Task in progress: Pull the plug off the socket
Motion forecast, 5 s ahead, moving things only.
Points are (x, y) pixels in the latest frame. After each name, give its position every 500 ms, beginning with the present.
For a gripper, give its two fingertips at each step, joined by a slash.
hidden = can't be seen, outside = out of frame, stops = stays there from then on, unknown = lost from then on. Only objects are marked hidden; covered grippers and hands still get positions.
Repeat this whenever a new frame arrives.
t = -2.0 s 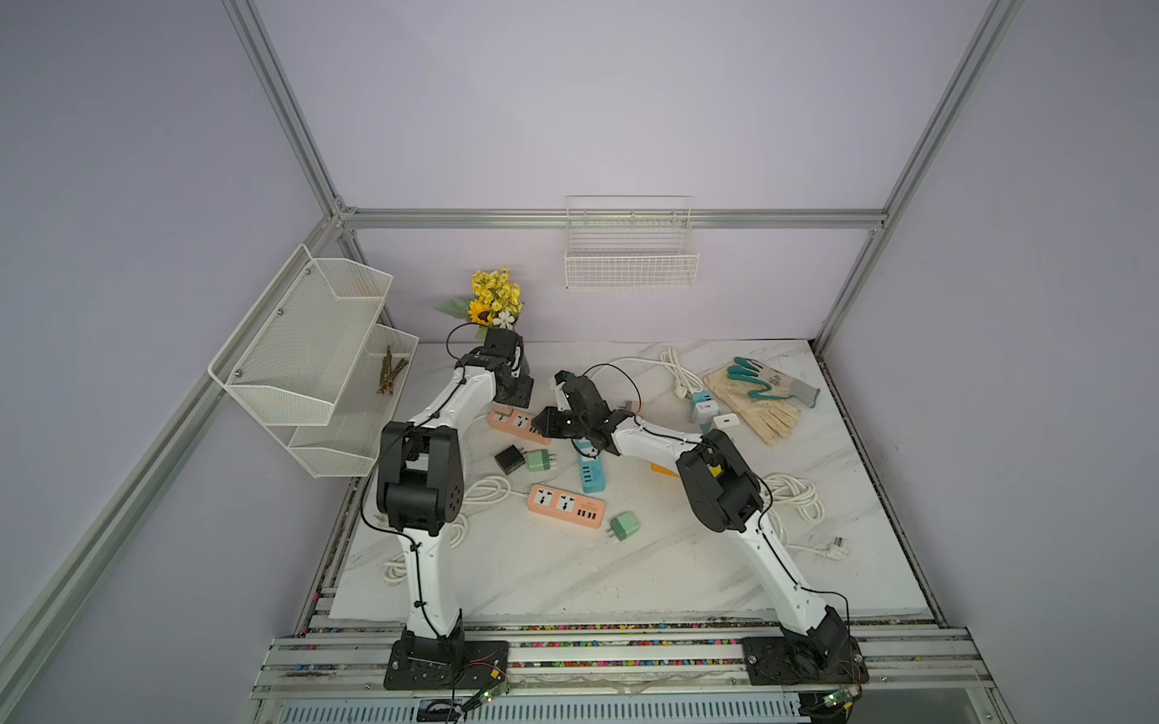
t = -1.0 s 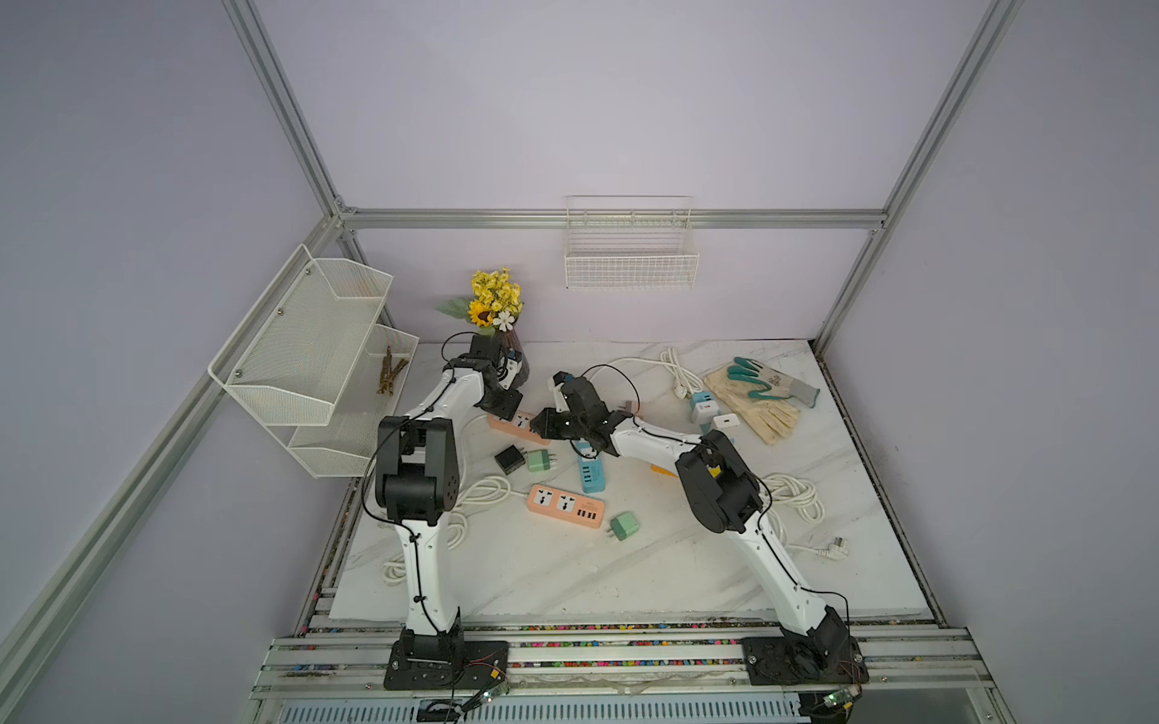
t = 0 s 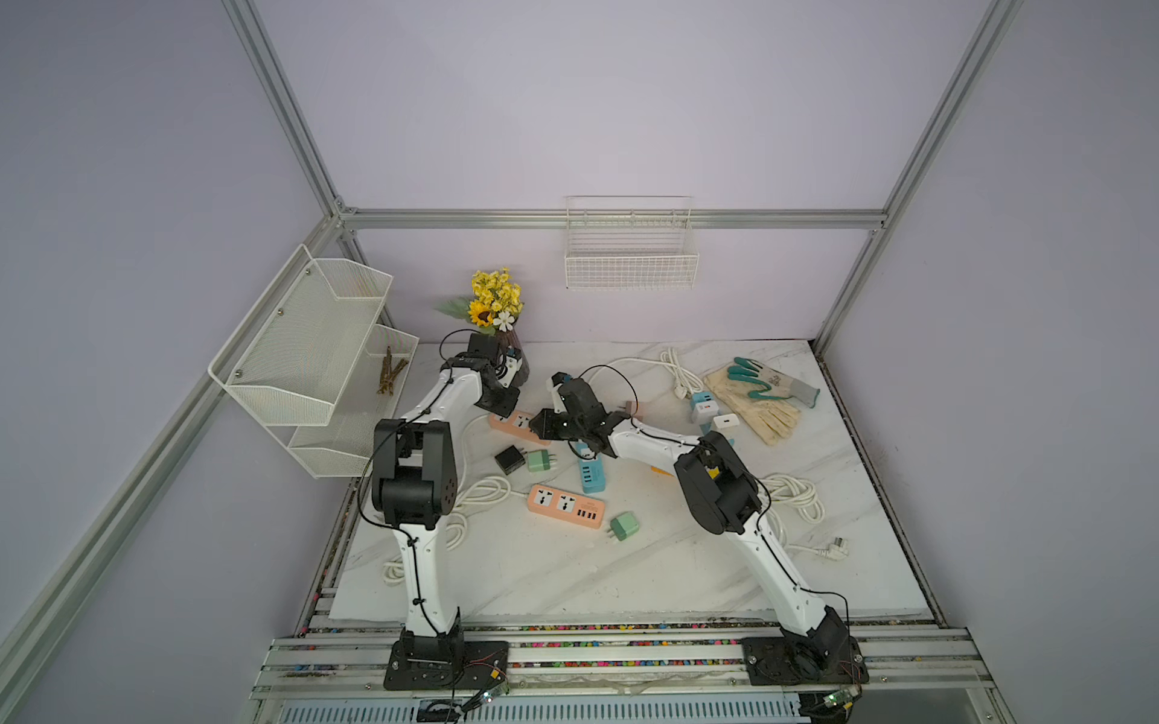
pink plug adapter: (532, 425) (532, 425) (536, 416) (590, 416) (606, 426) (621, 437) (626, 436) (628, 434) (628, 434) (628, 434) hidden
robot's left gripper: (499, 401)/(514, 407) (507, 399)/(522, 404) (508, 387)/(524, 388) (538, 416)/(554, 417) (550, 401)/(565, 403) (546, 402)/(571, 404) (557, 391)/(583, 391) (546, 412)/(583, 408) (529, 404)/(561, 396) (595, 421)/(611, 419) (669, 438)/(670, 438)
robot's right gripper: (529, 426)/(534, 426) (529, 425)/(534, 426) (528, 417)/(547, 419) (584, 416)/(618, 414) (610, 437)/(648, 433) (613, 442)/(652, 437) (660, 436)/(705, 439) (699, 433)/(742, 449) (704, 443)/(740, 458) (704, 449)/(732, 460) (702, 450)/(729, 459)

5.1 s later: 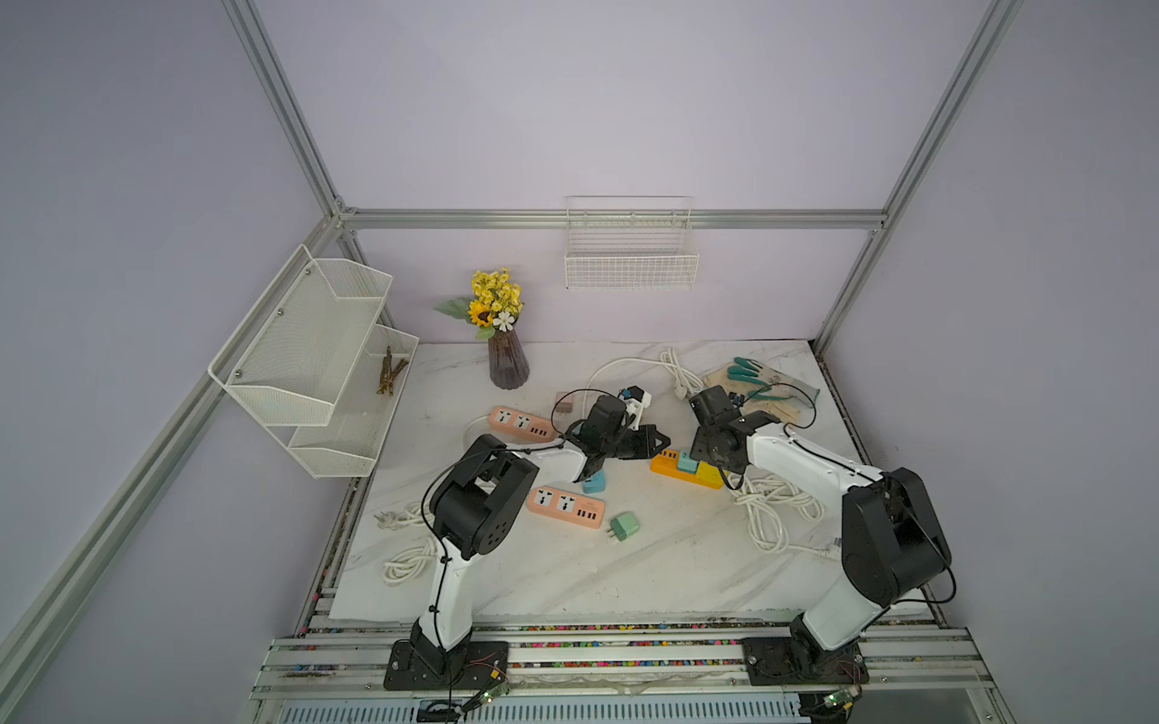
teal plug adapter: (688, 462) (690, 463) (690, 464) (690, 465) (690, 465) (690, 462) (678, 442) (675, 438) (667, 461) (650, 529) (654, 530)
robot's left gripper: (669, 441)/(670, 441) (666, 453)/(667, 453) (667, 458)/(667, 458) (669, 461)/(669, 461) (668, 462)/(668, 462) (667, 461)/(668, 461) (668, 461)/(669, 461) (667, 457)/(669, 456) (627, 406)/(635, 404) (579, 405)/(597, 402) (587, 411)/(604, 409)
robot's right gripper: (701, 450)/(729, 459) (701, 447)/(732, 453) (692, 429)/(722, 423) (682, 450)/(694, 431) (683, 466)/(690, 445) (684, 460)/(686, 454) (666, 435)/(670, 426) (673, 433)/(679, 424) (666, 456)/(675, 455) (649, 521)/(659, 522) (663, 508)/(688, 507)

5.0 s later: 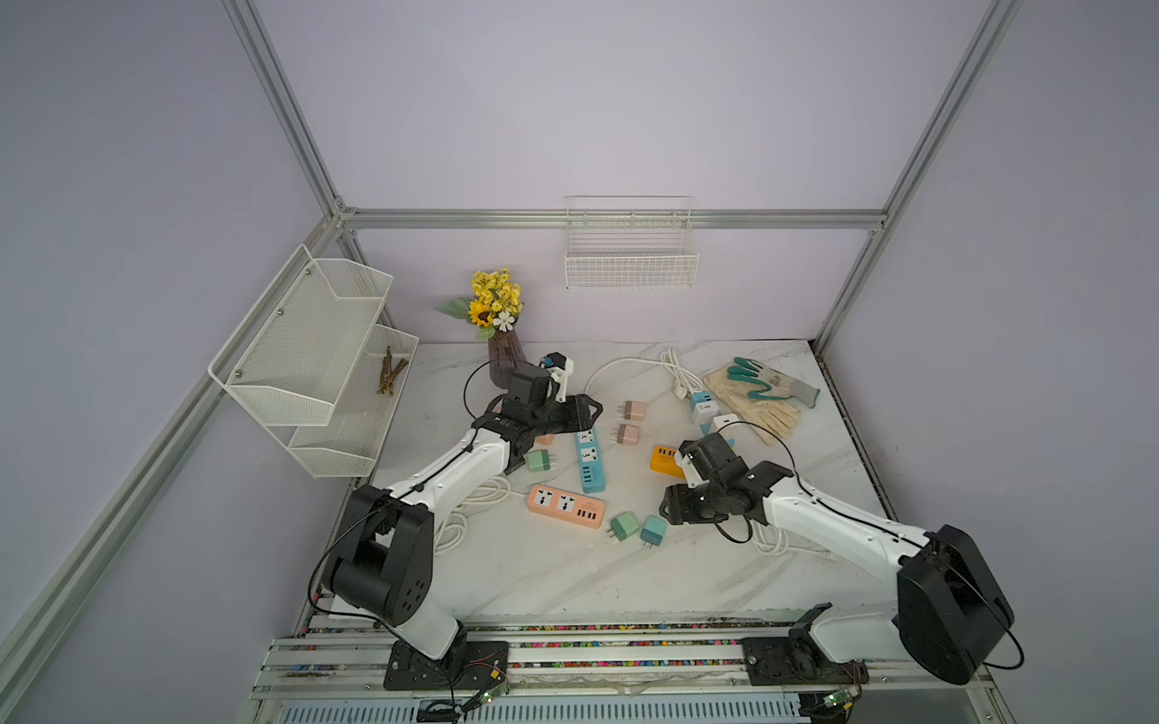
robot's left gripper: (585, 410)/(602, 408) (649, 447)/(659, 446) (672, 438)/(678, 438) (686, 451)/(688, 451) (690, 455)/(691, 454) (686, 459)/(686, 459) (674, 444)/(677, 442) (697, 458)/(697, 457) (684, 471)/(684, 471) stops
robot's right gripper: (661, 511)/(685, 511) (703, 444)/(752, 456) (704, 444)/(749, 459) (697, 457)/(736, 468) (702, 463)/(727, 470) stops

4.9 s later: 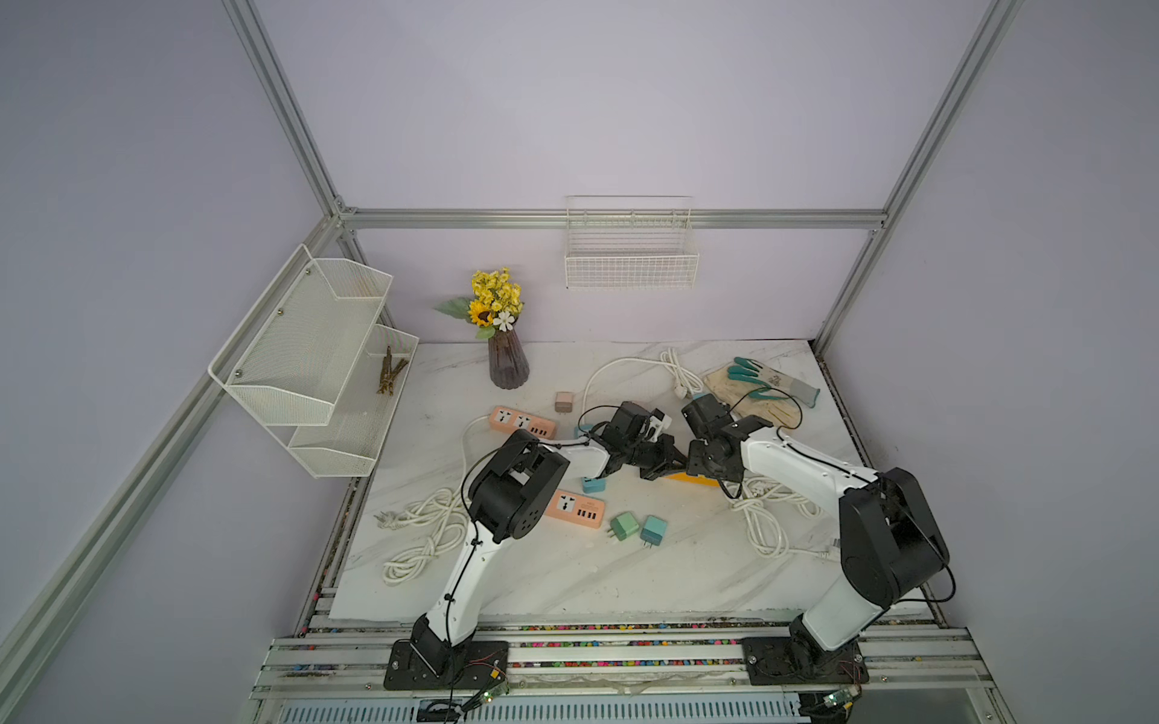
yellow cube adapter: hidden hidden (699, 429) (668, 469) (643, 476) (633, 477) (635, 481) (642, 485) (659, 487) stops
robot's left gripper: (687, 475)/(688, 475) (688, 476)/(689, 475) (687, 464)/(688, 464) (627, 393)/(638, 389) (549, 391)/(591, 388) (525, 401)/(570, 399) (523, 403)/(567, 401) (515, 403)/(559, 399) (556, 419)/(588, 415) (633, 412)/(650, 412) (661, 400)/(673, 400)
robot's right gripper: (695, 464)/(723, 468) (690, 425)/(718, 434) (687, 441)/(715, 446) (657, 479)/(679, 484) (633, 479)/(652, 487) (622, 477)/(641, 487) (625, 481)/(645, 493) (644, 478)/(677, 494) (643, 458)/(674, 466) (700, 400)/(738, 408) (703, 415)/(736, 416)

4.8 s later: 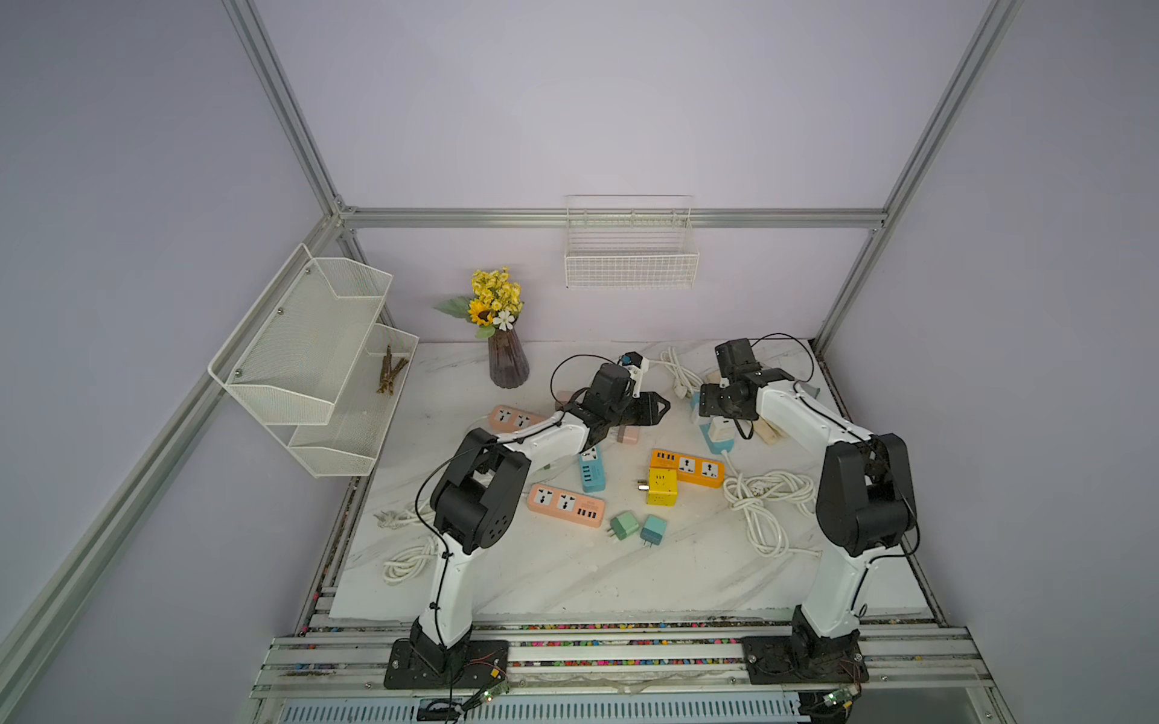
blue power strip: (712, 422) (711, 423) (707, 424) (695, 427) (685, 429) (677, 431) stops
white square charger: (704, 409) (703, 410) (699, 412) (686, 416) (676, 419) (668, 422) (666, 422) (665, 422) (656, 414) (639, 402) (598, 391)
robot's left gripper: (658, 405)/(669, 405) (661, 397)/(675, 401) (661, 410)/(672, 416) (663, 403)/(674, 414) (661, 414)/(671, 425) (661, 424)/(672, 434) (666, 419)/(674, 426) (664, 419)/(672, 425) (664, 401)/(673, 407) (639, 409)/(648, 413) (588, 390)/(596, 389)
robot's right gripper: (705, 405)/(737, 408) (704, 422)/(740, 421) (710, 429)/(735, 427) (696, 433)/(718, 427) (686, 435)/(704, 425) stops

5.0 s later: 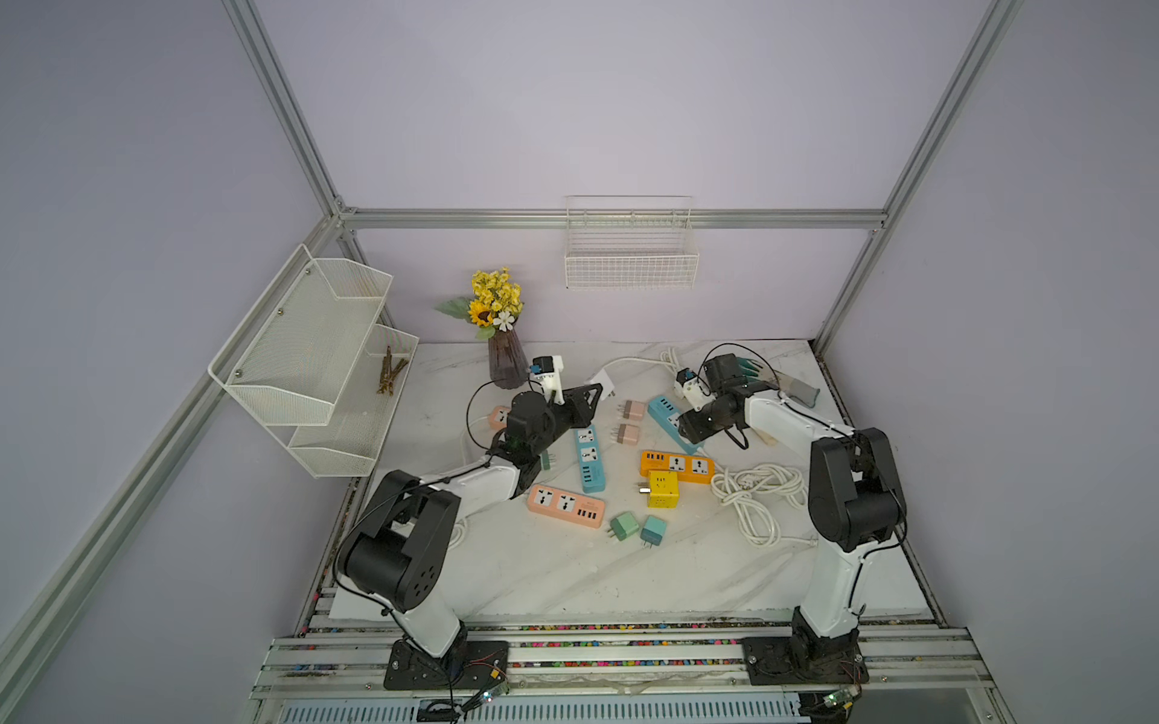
white square charger: (599, 386) (583, 462) (566, 538) (552, 548) stops
robot's left gripper: (592, 388)/(600, 387) (571, 480)/(579, 477) (559, 539)/(568, 533) (529, 550)/(557, 536) (584, 428)/(599, 425) (633, 395)/(641, 394) (656, 387)/(658, 387) (679, 412)/(679, 412) stops
robot's right gripper: (683, 432)/(702, 422) (681, 429)/(703, 421) (679, 427)/(710, 416) (683, 398)/(718, 393) (700, 391)/(726, 411) (691, 410)/(714, 427) (691, 413)/(703, 421) stops

